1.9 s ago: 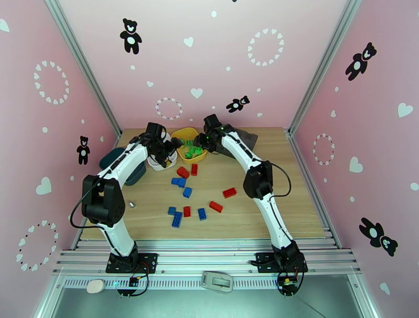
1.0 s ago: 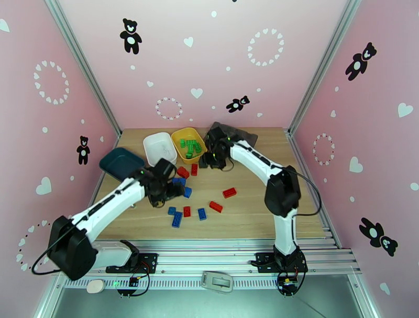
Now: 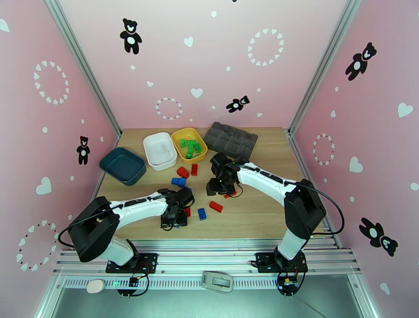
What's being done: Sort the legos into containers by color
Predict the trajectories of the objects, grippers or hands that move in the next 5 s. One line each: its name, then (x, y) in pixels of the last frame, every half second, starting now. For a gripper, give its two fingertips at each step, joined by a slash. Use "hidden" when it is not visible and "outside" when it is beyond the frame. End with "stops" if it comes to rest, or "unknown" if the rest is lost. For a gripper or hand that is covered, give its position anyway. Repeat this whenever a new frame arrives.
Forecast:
long blue lego brick: (177, 219) (178, 218) (173, 198) (168, 178) (164, 158) hidden (162, 159) stops
small blue lego brick: hidden hidden hidden hidden (172, 211) (172, 211) (172, 211) (172, 211) (171, 205) (169, 191) (166, 174)
left gripper: (168, 221)/(183, 220) (173, 218)/(183, 218) (167, 197)/(177, 194) (161, 177)/(172, 170) (155, 156)/(167, 146) (153, 174)/(170, 164) (159, 206)/(177, 201) (162, 209)/(177, 206) (164, 206)/(176, 203) (163, 192)/(174, 188) (162, 176)/(170, 171)
right gripper: (210, 192)/(227, 194) (210, 192)/(227, 194) (202, 185)/(218, 187) (194, 178)/(210, 180) (185, 170)/(202, 173) (187, 173)/(204, 175) (196, 188)/(213, 190) (197, 191)/(214, 193) (194, 190)/(211, 192) (187, 183)/(204, 185) (180, 176)/(197, 179)

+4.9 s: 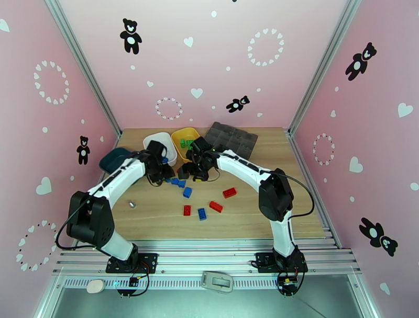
small blue lego brick: (168, 179) (160, 155) (168, 150) (168, 150) (168, 150) (168, 150) (168, 150) (168, 150) (168, 150) hidden hidden
medium blue lego brick: (202, 214) (202, 214) (202, 214) (202, 214) (202, 214) (202, 214) (202, 214) (192, 196) (179, 173) (171, 162) (165, 158)
left gripper: (163, 181)/(172, 176) (156, 157)/(164, 151) (152, 159)/(167, 148) (152, 193)/(169, 179) (152, 212)/(169, 197) (151, 215)/(168, 199) (151, 215)/(168, 200) (152, 197)/(166, 179) (155, 174)/(164, 154) (153, 166)/(161, 145) (149, 169)/(158, 147)
right gripper: (181, 177)/(198, 180) (179, 171)/(196, 174) (194, 184)/(210, 185) (195, 200)/(210, 199) (195, 211)/(210, 209) (196, 215)/(210, 212) (197, 215)/(208, 213) (188, 196)/(197, 196) (176, 171)/(184, 175) (170, 159)/(178, 165) (166, 155)/(177, 163)

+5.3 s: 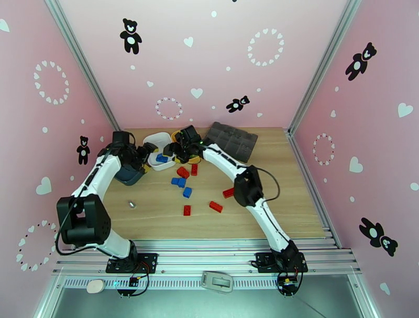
chunky blue lego brick: (187, 192) (187, 192) (187, 192) (187, 192) (187, 192) (188, 193) (184, 177) (167, 154) (164, 149) hidden (158, 151)
left gripper: (147, 170)/(156, 149) (161, 181)/(173, 169) (177, 189)/(192, 186) (181, 191)/(194, 190) (182, 192)/(193, 191) (183, 192)/(193, 192) (179, 176)/(188, 174) (162, 155)/(170, 150) (155, 151)/(166, 140) (156, 162)/(171, 151) (166, 178)/(182, 173)
right gripper: (164, 152)/(176, 162) (185, 166)/(199, 172) (206, 186)/(222, 189) (211, 193)/(226, 195) (211, 193)/(227, 196) (210, 192)/(226, 196) (200, 176)/(217, 182) (185, 169)/(201, 173) (184, 170)/(200, 173) (188, 174)/(204, 176) (198, 184)/(214, 186)

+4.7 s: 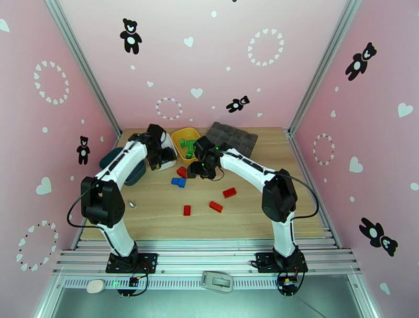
chunky blue lego brick: (182, 183) (182, 183) (182, 183) (182, 183) (184, 182) (182, 175) (169, 156) hidden hidden hidden hidden
left gripper: (157, 167)/(173, 157) (170, 183)/(187, 181) (175, 183)/(189, 181) (178, 183)/(188, 181) (179, 182)/(188, 180) (177, 175)/(186, 173) (163, 156)/(173, 152) (157, 156)/(169, 149) (156, 169)/(173, 161) (162, 183)/(179, 178) (168, 183)/(181, 180)
right gripper: (190, 175)/(206, 177) (202, 188)/(218, 190) (203, 188)/(219, 190) (203, 188)/(219, 190) (203, 188)/(218, 190) (197, 182)/(212, 186) (188, 174)/(204, 177) (187, 173)/(203, 177) (191, 178)/(207, 181) (196, 185)/(212, 187) (198, 186)/(214, 188)

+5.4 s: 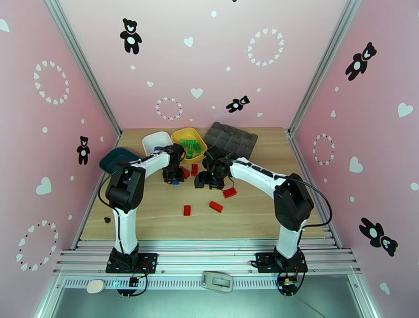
small blue lego brick: (175, 182) (174, 183) (168, 163) hidden hidden hidden (169, 158) stops
short red lego brick: (187, 211) (187, 211) (187, 211) (187, 211) (187, 211) (187, 211) (187, 211) (187, 211) hidden hidden (135, 164)
left gripper: (170, 181)/(180, 180) (169, 182)/(179, 181) (163, 164)/(172, 161) (163, 172)/(176, 168) (164, 179)/(179, 175) (166, 190)/(184, 186) (175, 206)/(192, 204) (181, 212)/(194, 211) (175, 206)/(185, 204) (157, 190)/(166, 186) (139, 174)/(146, 168)
right gripper: (198, 185)/(214, 188) (197, 183)/(213, 186) (194, 178)/(210, 181) (197, 181)/(213, 183) (200, 183)/(215, 185) (203, 187)/(219, 188) (210, 194)/(226, 195) (213, 197)/(229, 198) (209, 195)/(225, 196) (198, 189)/(214, 189) (188, 184)/(203, 183)

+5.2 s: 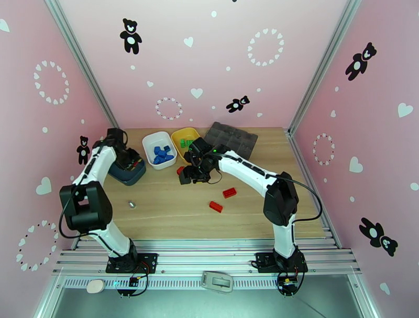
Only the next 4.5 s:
long red lego brick: (215, 207) (215, 207) (215, 207) (215, 207) (215, 207) (213, 205) (210, 203) (200, 198) (161, 182) (141, 172)
left gripper: (132, 167)/(139, 161) (130, 169)/(140, 158) (140, 177)/(153, 164) (168, 192)/(184, 182) (175, 196)/(190, 185) (169, 194)/(184, 181) (162, 192)/(176, 177) (152, 190)/(164, 173) (131, 189)/(141, 168) (124, 190)/(133, 168)
right gripper: (183, 181)/(199, 181) (194, 184)/(209, 183) (202, 190)/(217, 188) (208, 199)/(222, 196) (211, 207)/(220, 202) (209, 207)/(218, 201) (207, 204)/(215, 199) (198, 198)/(204, 195) (161, 179)/(166, 185) (142, 169)/(145, 177)

